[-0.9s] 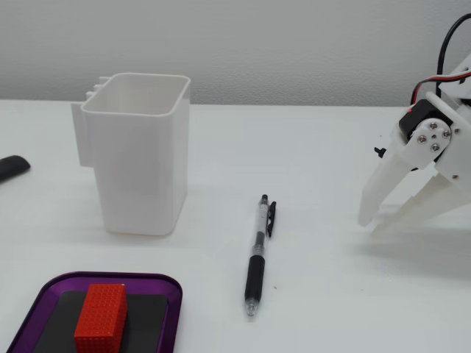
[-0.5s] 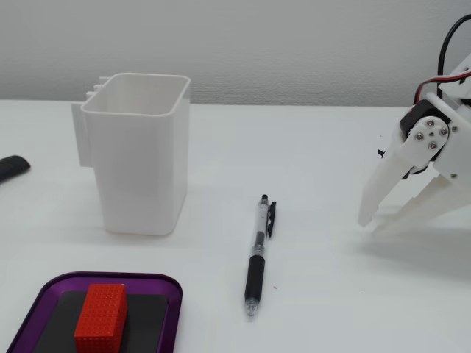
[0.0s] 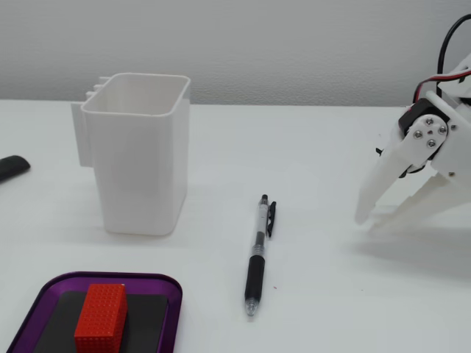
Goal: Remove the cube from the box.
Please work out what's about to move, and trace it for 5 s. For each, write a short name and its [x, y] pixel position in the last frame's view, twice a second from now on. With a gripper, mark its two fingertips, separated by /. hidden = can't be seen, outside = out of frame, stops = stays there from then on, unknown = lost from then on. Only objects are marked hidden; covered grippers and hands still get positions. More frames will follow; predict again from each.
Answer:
red block: [102, 321] [102, 321] [102, 321] [102, 321] [102, 321] [102, 321] [103, 320] [108, 319] [113, 318] [194, 203] [281, 180]
white robot gripper: [358, 222]/[369, 234] [342, 103]/[350, 120] [219, 204]/[285, 206] [113, 244]/[198, 251] [65, 277]/[156, 286] [52, 298]/[142, 308] [50, 306]/[134, 316] [68, 317]/[135, 324] [85, 328]/[137, 332] [162, 212]/[219, 215] [248, 188]/[305, 186]

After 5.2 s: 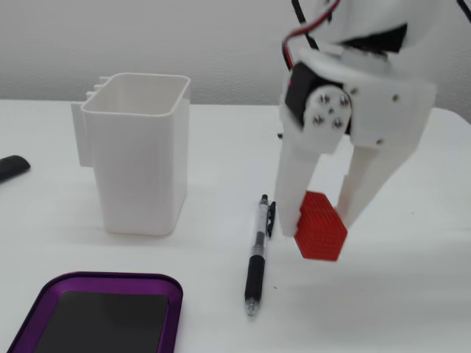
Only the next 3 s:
red block: [319, 227] [343, 273] [341, 283] [332, 283] stops
white robot gripper: [288, 234]/[341, 229] [316, 280]/[364, 273] [328, 234]/[375, 240] [335, 165]/[385, 187] [345, 212]/[404, 235] [378, 229]/[386, 238] [378, 229]/[386, 238]

